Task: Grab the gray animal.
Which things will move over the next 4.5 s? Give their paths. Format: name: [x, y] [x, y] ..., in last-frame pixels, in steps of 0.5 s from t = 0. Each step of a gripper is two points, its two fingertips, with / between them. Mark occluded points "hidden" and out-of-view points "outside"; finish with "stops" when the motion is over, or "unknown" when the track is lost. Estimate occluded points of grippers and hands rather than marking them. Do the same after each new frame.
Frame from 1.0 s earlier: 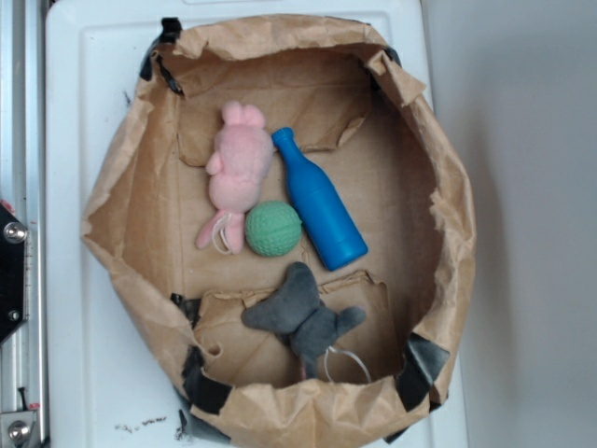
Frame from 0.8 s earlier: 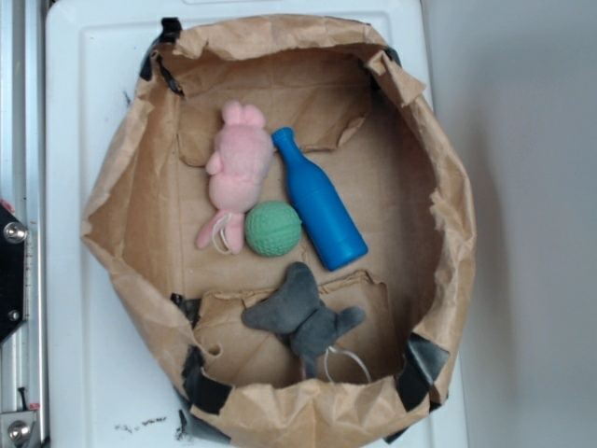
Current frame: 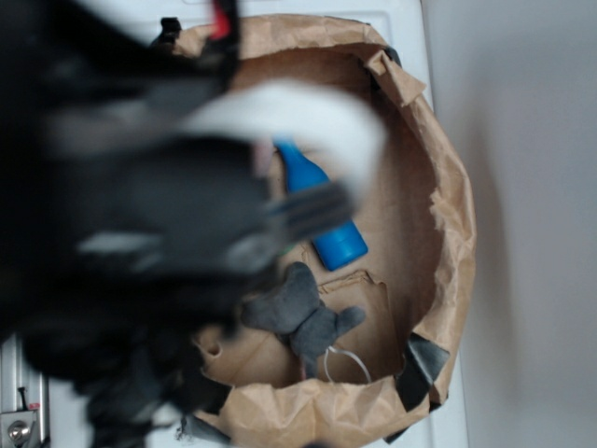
gray plush animal: [302, 317] [302, 317] [302, 317] [302, 317] [302, 317] [303, 318] [314, 313] [334, 303] hidden [287, 229]
blue plastic bottle: [322, 205] [322, 205] [322, 205] [322, 205] [322, 205] [322, 205] [328, 201] [340, 193] [339, 193] hidden
black robot gripper: [107, 322]/[173, 322] [177, 260]/[243, 271] [182, 247]/[247, 261] [237, 224]/[303, 238] [257, 266]/[324, 282] [250, 329]/[317, 345] [278, 325]/[334, 338] [321, 300]/[358, 311] [317, 285]/[353, 296] [280, 222]/[315, 233]

